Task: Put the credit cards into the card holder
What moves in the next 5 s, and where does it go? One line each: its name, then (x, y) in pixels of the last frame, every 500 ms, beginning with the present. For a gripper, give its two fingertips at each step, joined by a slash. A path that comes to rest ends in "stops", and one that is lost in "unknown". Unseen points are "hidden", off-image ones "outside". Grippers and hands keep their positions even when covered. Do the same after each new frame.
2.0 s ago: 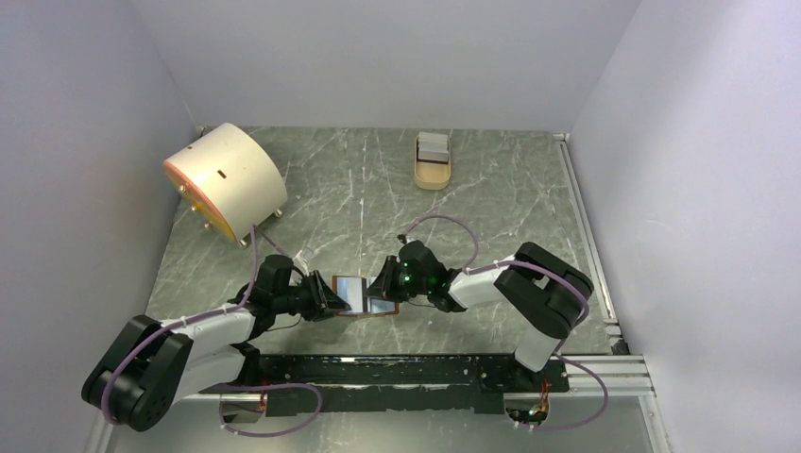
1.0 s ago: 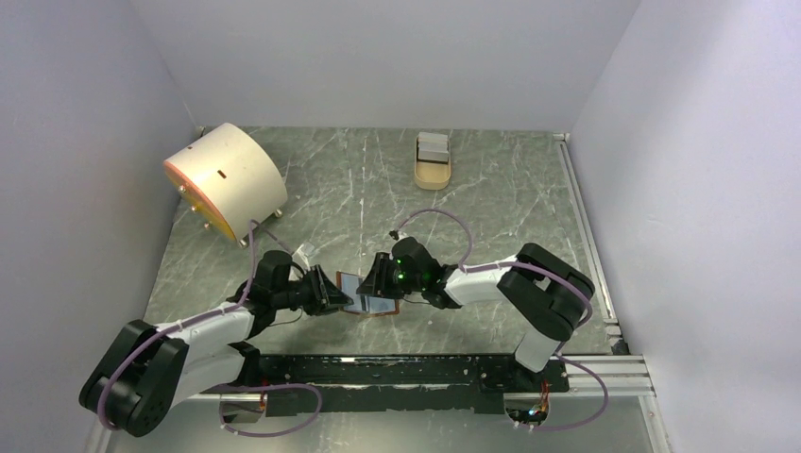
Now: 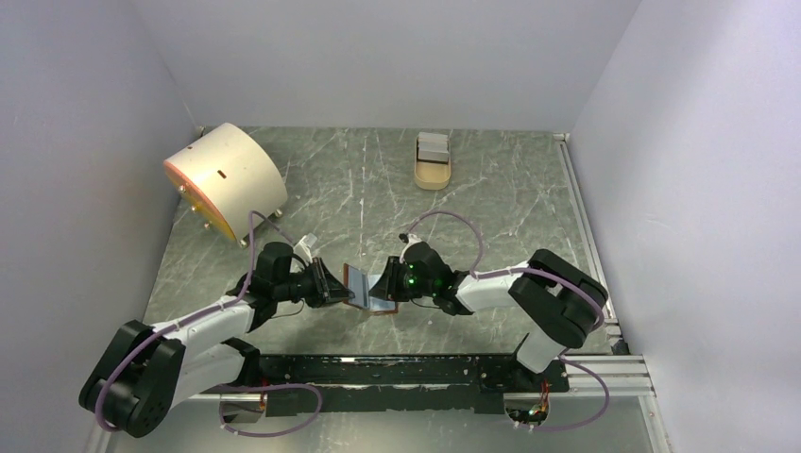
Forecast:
robot's right gripper: (371, 292)/(375, 292) (369, 291)/(373, 291) (369, 291)/(373, 291) (376, 289)/(381, 289) (382, 289)/(387, 289) (388, 283)/(399, 283) (416, 228)/(435, 227) (436, 169)/(455, 161) (434, 170)/(445, 152) (430, 166)/(438, 147) (433, 160)/(439, 144)

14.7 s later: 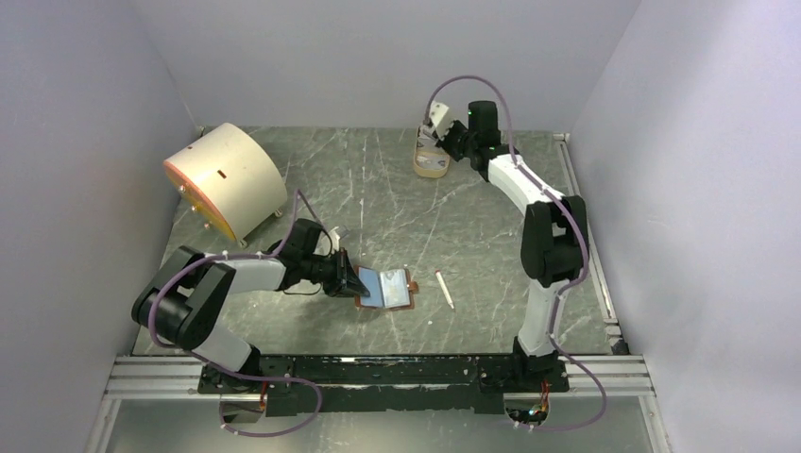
grey credit card with black stripe: (429, 136) (427, 170) (418, 232) (399, 254) (387, 270) (376, 278) (373, 282) stops
robot's left gripper: (369, 294)/(369, 294) (367, 284)/(368, 283) (358, 289)/(361, 287) (346, 294)/(350, 291) (339, 295)/(339, 294) stops
robot's right gripper: (441, 142)/(441, 142) (437, 167)/(437, 167) (424, 233)/(424, 233) (403, 257)/(403, 257) (392, 271)/(392, 271) (378, 283)/(378, 283) (380, 282)/(380, 282) (374, 288)/(374, 288) (372, 286)/(372, 286) (368, 285)/(373, 288) (370, 280)/(379, 282)

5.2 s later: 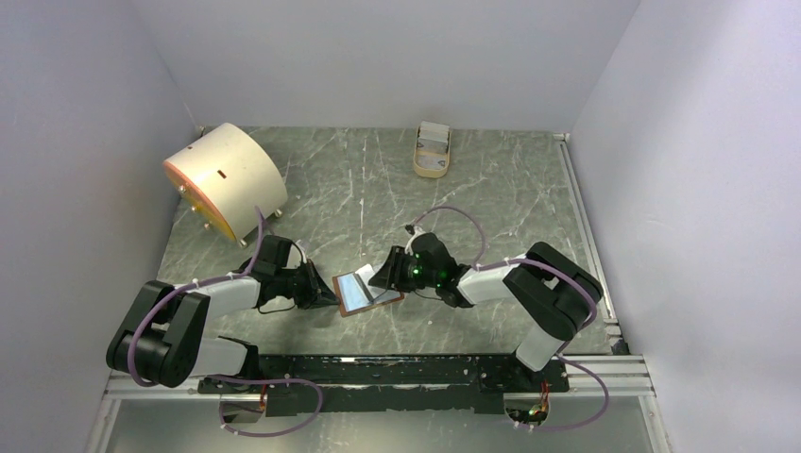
grey credit card with black stripe: (369, 283) (368, 284) (365, 289) (360, 290) (357, 289) (357, 285) (352, 280) (348, 284) (346, 285) (345, 283) (352, 285)
robot's left gripper: (339, 300)/(339, 300) (339, 300)/(339, 300) (339, 300)/(339, 300) (341, 297)/(341, 297) (342, 296)/(346, 292) (345, 291)/(345, 291) (342, 282)/(342, 282) (337, 289)/(337, 288) (335, 289)/(335, 289) (333, 279)/(336, 277) (348, 290)/(351, 287)
robot's right gripper: (370, 282)/(378, 284) (364, 285)/(375, 286) (363, 282)/(376, 281) (356, 291)/(365, 290) (358, 295)/(366, 294) (361, 293)/(371, 292) (369, 281)/(381, 274) (386, 290)/(393, 279) (386, 290)/(390, 279) (382, 293)/(383, 292) (377, 293)/(378, 292)

